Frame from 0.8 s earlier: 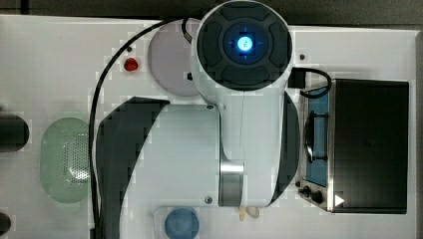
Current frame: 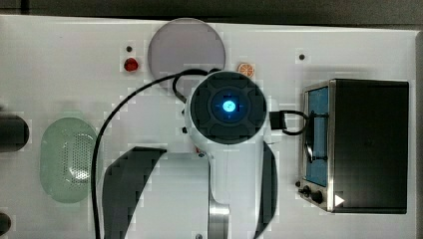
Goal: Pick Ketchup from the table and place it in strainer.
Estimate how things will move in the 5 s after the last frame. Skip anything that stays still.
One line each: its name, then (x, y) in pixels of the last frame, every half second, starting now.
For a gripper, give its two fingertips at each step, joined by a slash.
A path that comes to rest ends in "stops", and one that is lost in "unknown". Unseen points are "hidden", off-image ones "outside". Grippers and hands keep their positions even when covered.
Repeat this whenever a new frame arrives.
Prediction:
red ketchup bottle: (204, 142) hidden hidden (204, 142) (204, 141) (204, 140) (202, 138) (167, 139) (117, 148) (84, 156) (74, 162)
robot gripper: (189, 119)/(242, 119) (186, 131)/(234, 128) (184, 141)/(228, 135) (188, 144)/(225, 138) (190, 146)/(222, 140) (192, 147)/(219, 142) (192, 148)/(216, 144) (157, 155)/(182, 150) (107, 166)/(130, 161) (74, 172)/(97, 171) (63, 175)/(87, 173)

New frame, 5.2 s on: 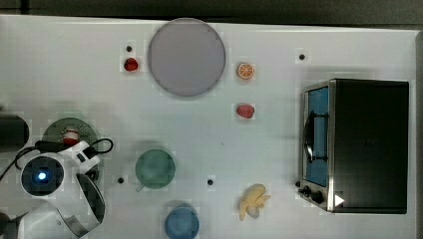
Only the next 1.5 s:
robot gripper: (63, 176)/(87, 174) (120, 140)/(156, 139) (177, 104)/(226, 104) (208, 85)/(264, 85)

